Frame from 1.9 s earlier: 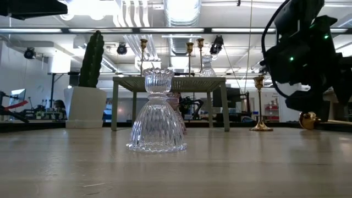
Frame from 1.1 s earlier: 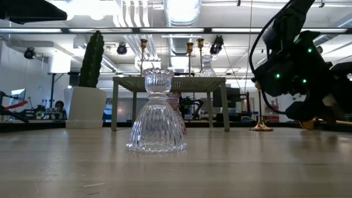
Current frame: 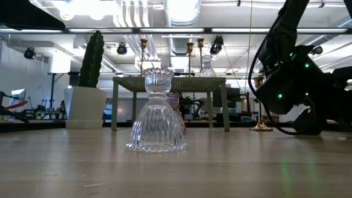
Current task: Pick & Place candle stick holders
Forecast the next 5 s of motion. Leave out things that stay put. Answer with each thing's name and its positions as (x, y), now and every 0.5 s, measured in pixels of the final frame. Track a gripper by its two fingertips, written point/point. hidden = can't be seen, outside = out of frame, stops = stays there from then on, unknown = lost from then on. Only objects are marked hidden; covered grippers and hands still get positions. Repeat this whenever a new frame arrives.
gold metal candlestick holder: (327, 122) (327, 122) (325, 122) (322, 122) (341, 120) (342, 120) (338, 120) (334, 121) (329, 121) (327, 91) (327, 53)
robot's right gripper: outside outside outside outside outside outside (350, 118)/outside (349, 127)/outside outside outside outside

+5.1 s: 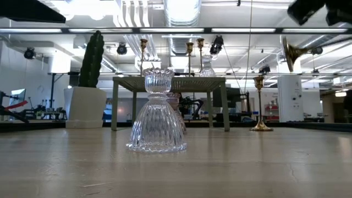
gold metal candlestick holder: (327, 45) (303, 17) (263, 2) (223, 2) hidden hidden hidden hidden hidden hidden hidden
robot's left gripper: (65, 15)/(62, 13) (86, 13)/(86, 12) (94, 1)/outside outside outside outside outside outside outside outside outside
robot's right gripper: outside (305, 38)/(305, 38) outside (199, 2)/(199, 2) (203, 15)/(203, 15) outside outside outside outside outside outside

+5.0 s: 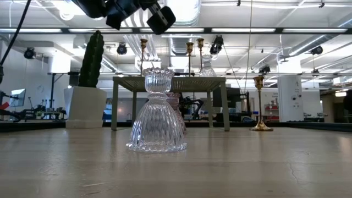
gold metal candlestick holder: hidden hidden hidden (163, 20) (164, 32) (168, 44) (169, 53) (170, 56) (171, 57) (171, 56) (170, 54)
robot's left gripper: outside outside (160, 18)/(160, 17) (167, 32)/(167, 31) (166, 48)/(167, 47) (170, 56)/(171, 56) (170, 66)/(171, 66) (171, 69)/(172, 68) (174, 69)/(174, 69) (174, 69)/(175, 69) (169, 68)/(170, 68)
robot's right gripper: outside outside outside (271, 26)/(277, 29) (276, 31)/(281, 34) (277, 35)/(282, 37) stops

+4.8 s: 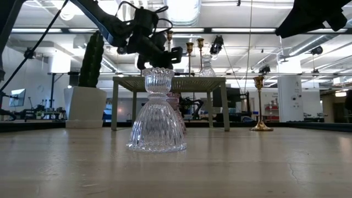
gold metal candlestick holder: (169, 54) (170, 54) (170, 55) (171, 56) (172, 58) (172, 59) stops
robot's left gripper: (170, 68)/(171, 68) (169, 68)/(170, 67) (171, 70)/(171, 70) (171, 70)/(172, 70) (173, 74)/(174, 74) (173, 74)/(173, 74) (172, 74)/(173, 74) (174, 74)/(176, 74) (172, 74)/(175, 74) (169, 75)/(177, 74) (164, 62)/(172, 61)

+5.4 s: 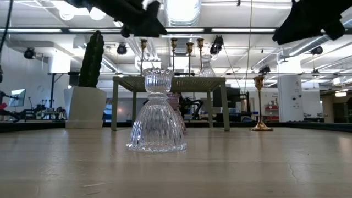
robot's left gripper: (158, 36)/(165, 33) (139, 26)/(145, 21) (137, 28)/(143, 24) (137, 32)/(143, 28) (137, 32)/(143, 28) (137, 34)/(143, 30) (137, 34)/(143, 30) (137, 34)/(143, 30) (137, 38)/(142, 34) (139, 38)/(144, 34) (139, 40)/(144, 36)
robot's right gripper: (274, 40)/(278, 42) (264, 80)/(268, 81) (260, 99)/(269, 99) (260, 99)/(271, 98) (258, 100)/(267, 100) (258, 103)/(267, 103) (252, 105)/(260, 105) (260, 106)/(260, 106) (257, 99)/(257, 99) (261, 58)/(261, 58) (283, 84)/(283, 84)

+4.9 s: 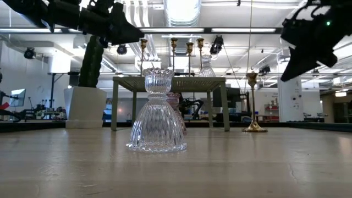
gold metal candlestick holder: (254, 102) (254, 102) (254, 102) (254, 102) (258, 84) (263, 60) (248, 25) (216, 5) (190, 1) (183, 0) (181, 0)
robot's left gripper: (139, 40)/(144, 36) (139, 40)/(143, 37) (138, 41)/(143, 38) (138, 41)/(143, 38) (137, 45)/(142, 43) (137, 49)/(141, 46) (148, 34)/(147, 25) (174, 24)/(171, 13) (181, 6)/outside outside outside
robot's right gripper: (282, 80)/(282, 80) (260, 92)/(267, 92) (256, 100)/(269, 101) (249, 103)/(261, 102) (247, 102)/(251, 102) (252, 80)/(252, 80) (240, 15)/(240, 15) outside outside outside outside

